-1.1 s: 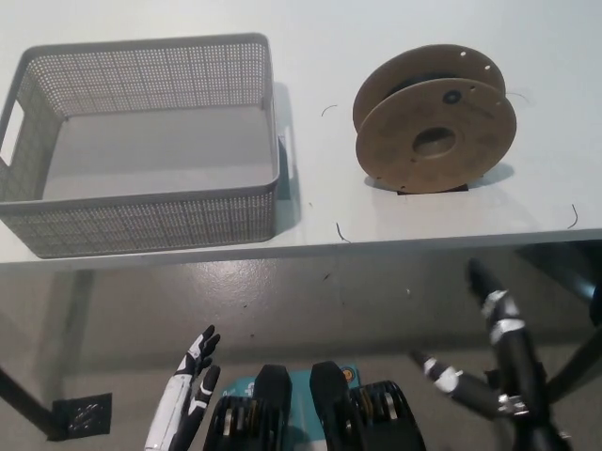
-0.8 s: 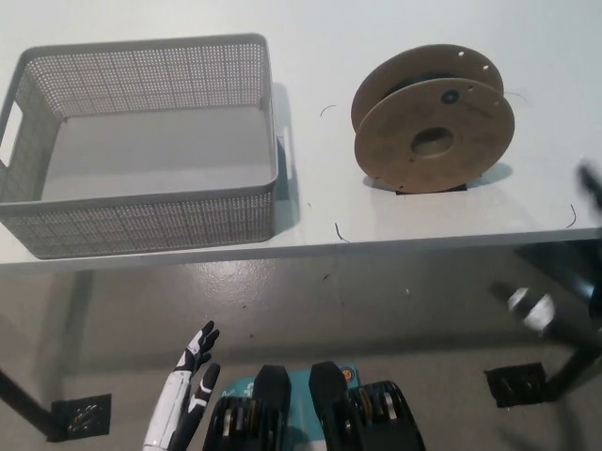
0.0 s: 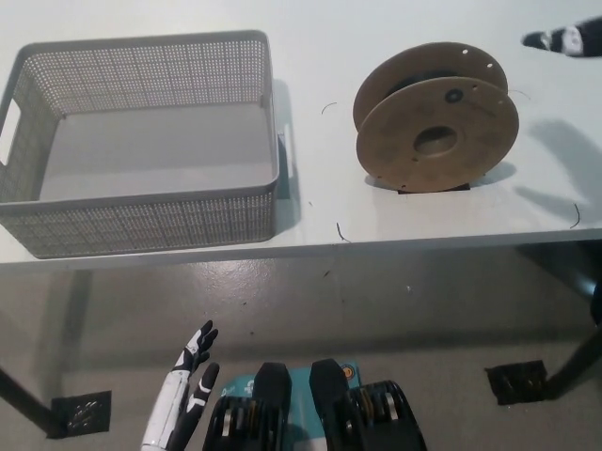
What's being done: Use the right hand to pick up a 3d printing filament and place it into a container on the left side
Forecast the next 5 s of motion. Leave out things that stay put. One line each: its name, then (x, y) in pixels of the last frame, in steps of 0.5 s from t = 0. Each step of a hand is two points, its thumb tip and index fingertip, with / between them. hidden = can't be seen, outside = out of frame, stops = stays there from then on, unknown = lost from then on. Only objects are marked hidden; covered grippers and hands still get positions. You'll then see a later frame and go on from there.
brown cardboard filament spool: (436, 118) (436, 118) (436, 118) (436, 118) (436, 119) (429, 117) (424, 111) (446, 108) (460, 130) (450, 102) (399, 38)
right robot hand: (523, 40)/(536, 0) (492, 51)/(494, 0) (450, 40)/(451, 0) (463, 45)/(451, 0) (447, 95)/(423, 29) (419, 114)/(403, 43) (402, 97)/(411, 30) (438, 72)/(470, 24) (488, 96)/(507, 105) (497, 89)/(445, 123) (453, 26)/(386, 67)

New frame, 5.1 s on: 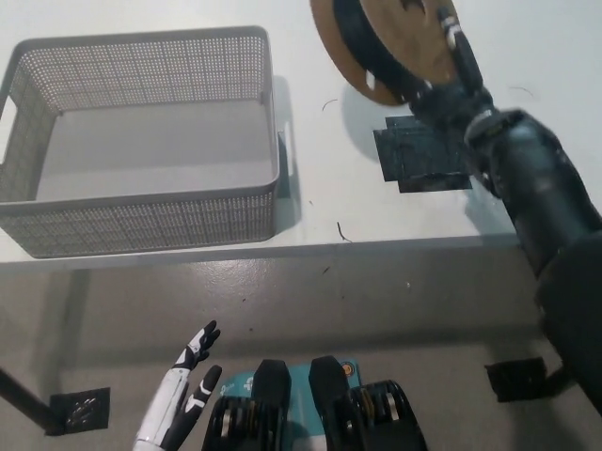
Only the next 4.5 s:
brown cardboard filament spool: (387, 23) (307, 0) (235, 69) (177, 116) (150, 154) stops
left robot hand: (218, 366)/(215, 321) (221, 365)/(218, 319) (225, 367)/(222, 320) (234, 367)/(231, 318) (238, 366)/(237, 318) (237, 368)/(236, 320) (236, 369)/(235, 323) (236, 372)/(234, 327) stops
right robot hand: (442, 10)/(374, 52) outside (234, 8)/(275, 0) (145, 22)/(181, 5) (89, 0)/(118, 0) outside outside (368, 146)/(385, 27) (370, 279)/(391, 127) (391, 375)/(434, 217)

